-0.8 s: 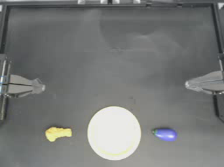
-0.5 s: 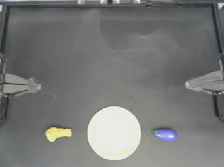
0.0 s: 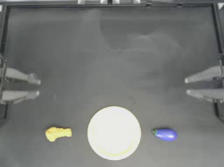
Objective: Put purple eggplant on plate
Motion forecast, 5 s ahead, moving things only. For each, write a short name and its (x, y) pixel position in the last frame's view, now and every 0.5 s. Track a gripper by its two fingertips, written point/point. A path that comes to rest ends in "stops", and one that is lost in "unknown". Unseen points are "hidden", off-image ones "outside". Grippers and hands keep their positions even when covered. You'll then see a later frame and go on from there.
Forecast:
robot's left gripper: (40, 76)/(36, 107) (42, 76)/(37, 109) (43, 75)/(39, 107) (44, 74)/(40, 105) (44, 73)/(40, 105) (44, 73)/(40, 105) (44, 73)/(41, 105) stops
robot's right gripper: (189, 104)/(185, 74) (187, 105)/(182, 74) (183, 121)/(178, 91) (176, 136)/(175, 107) (170, 142)/(170, 115) (166, 146)/(167, 121) (164, 149)/(166, 125) (165, 147)/(166, 127) (156, 146)/(156, 124) (131, 141)/(128, 119) (115, 137)/(113, 117)

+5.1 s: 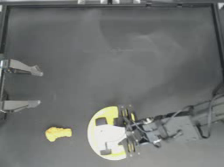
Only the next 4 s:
robot's left gripper: (44, 72)/(41, 104) (44, 72)/(41, 103) (45, 72)/(42, 103) (45, 71)/(43, 102) (45, 71)/(43, 102) (45, 71)/(43, 102) (45, 71)/(43, 102) (40, 71)/(38, 102) (40, 71)/(38, 101)
robot's right gripper: (114, 136)/(112, 116) (116, 138)/(113, 119) (117, 143)/(114, 119) (116, 141)/(113, 117) (116, 138)/(113, 112) (126, 135)/(122, 107) (136, 122)/(132, 93) (152, 114)/(148, 84) (167, 106)/(164, 78)

